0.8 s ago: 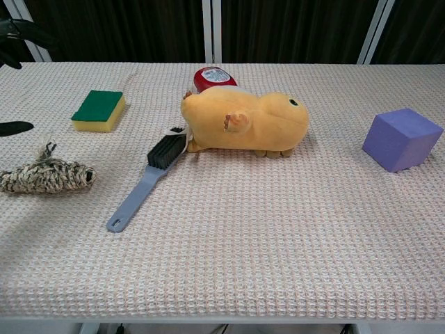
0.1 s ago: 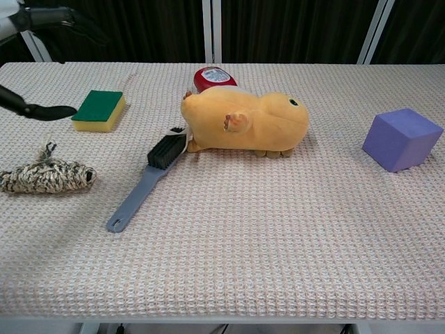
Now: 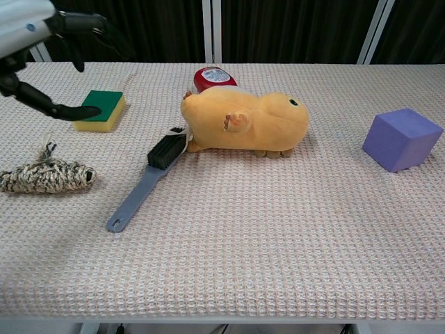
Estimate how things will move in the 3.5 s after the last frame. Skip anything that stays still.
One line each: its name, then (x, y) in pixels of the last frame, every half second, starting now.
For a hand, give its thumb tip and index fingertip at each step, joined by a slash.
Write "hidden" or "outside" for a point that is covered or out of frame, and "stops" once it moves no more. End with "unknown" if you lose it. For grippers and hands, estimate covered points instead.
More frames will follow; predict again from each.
five-fingered robot hand: (100, 111)/(131, 57) (205, 132)/(239, 97) (222, 132)/(249, 108) (233, 133)/(246, 120) (233, 133)/(245, 119) (229, 133)/(252, 114) (229, 130)/(233, 122) (206, 126)/(241, 78)

